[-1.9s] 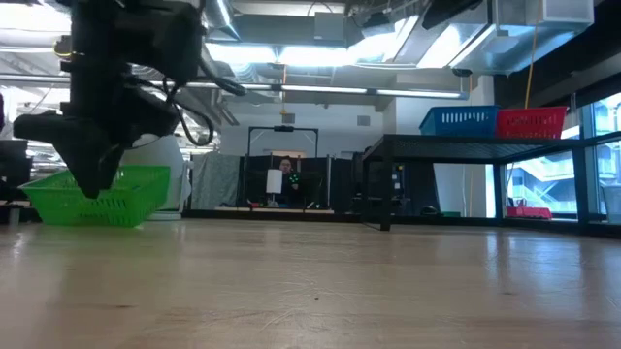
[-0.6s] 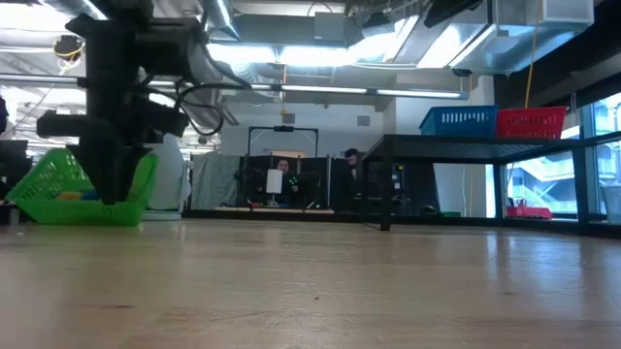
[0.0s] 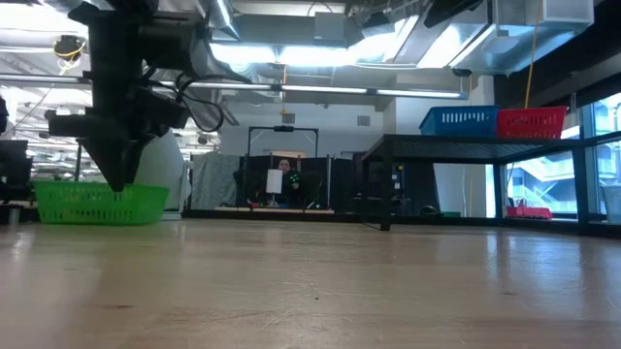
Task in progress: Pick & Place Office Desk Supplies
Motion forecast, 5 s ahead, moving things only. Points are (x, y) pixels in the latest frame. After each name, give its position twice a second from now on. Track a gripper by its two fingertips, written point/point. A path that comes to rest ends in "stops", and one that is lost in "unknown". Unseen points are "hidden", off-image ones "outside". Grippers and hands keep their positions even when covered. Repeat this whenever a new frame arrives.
green plastic basket: (101, 203) (101, 203) (103, 203) (172, 195) (247, 194) (322, 196) (312, 208) (310, 210) (310, 210) (312, 210) (327, 179)
robot's left gripper: (128, 185)/(119, 189) (136, 176)/(127, 181) (143, 196)/(138, 198) (188, 191)/(188, 191) (301, 159)/(301, 159) (335, 181)/(334, 182) (324, 155)/(315, 165) (238, 71)/(235, 75) (225, 59)/(225, 60) (226, 60)/(226, 60) (221, 57)/(221, 56)
robot's right gripper: (431, 18)/(427, 26) (431, 18)/(427, 26) (431, 18)/(427, 26) (433, 14)/(430, 25) outside/(442, 11) (456, 1)/(447, 17) (460, 7)/(447, 23) (411, 85)/(393, 87) (376, 178)/(356, 173) (376, 215)/(359, 209) (376, 206)/(375, 206)

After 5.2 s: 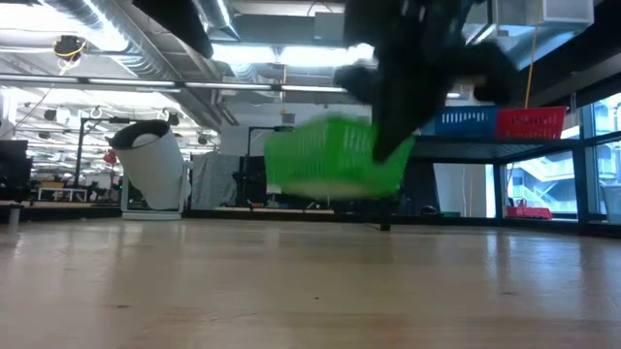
green plastic basket: (337, 159) (368, 81) (394, 102) (401, 112) (405, 115) (403, 117) stops
robot's left gripper: (213, 56)/(213, 56) (211, 55)/(211, 55) (214, 53)/(214, 53) (215, 52)/(215, 52) (215, 52)/(215, 52) (214, 52)/(214, 53) (214, 53)/(214, 53) (215, 52)/(215, 52) (197, 38)/(197, 38) (166, 15)/(165, 14) outside
robot's right gripper: (377, 163)/(376, 163) (380, 66)/(379, 66) (407, 105)/(407, 105) (416, 113)/(415, 113) (416, 113)/(415, 113) (414, 113)/(410, 110) (405, 52)/(406, 54) outside/(432, 1) outside outside/(494, 12) (521, 31)/(502, 56)

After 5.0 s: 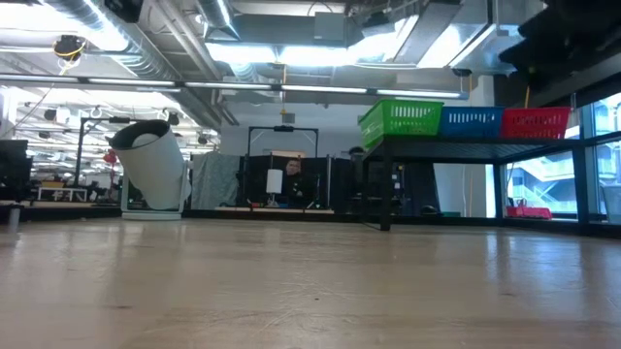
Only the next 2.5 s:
robot's left gripper: outside (161, 12)/(161, 12) (163, 50)/(162, 49) stops
robot's right gripper: (521, 31)/(502, 56) (533, 51)/(509, 77) (534, 69)/(509, 93) (540, 70)/(513, 94) stops

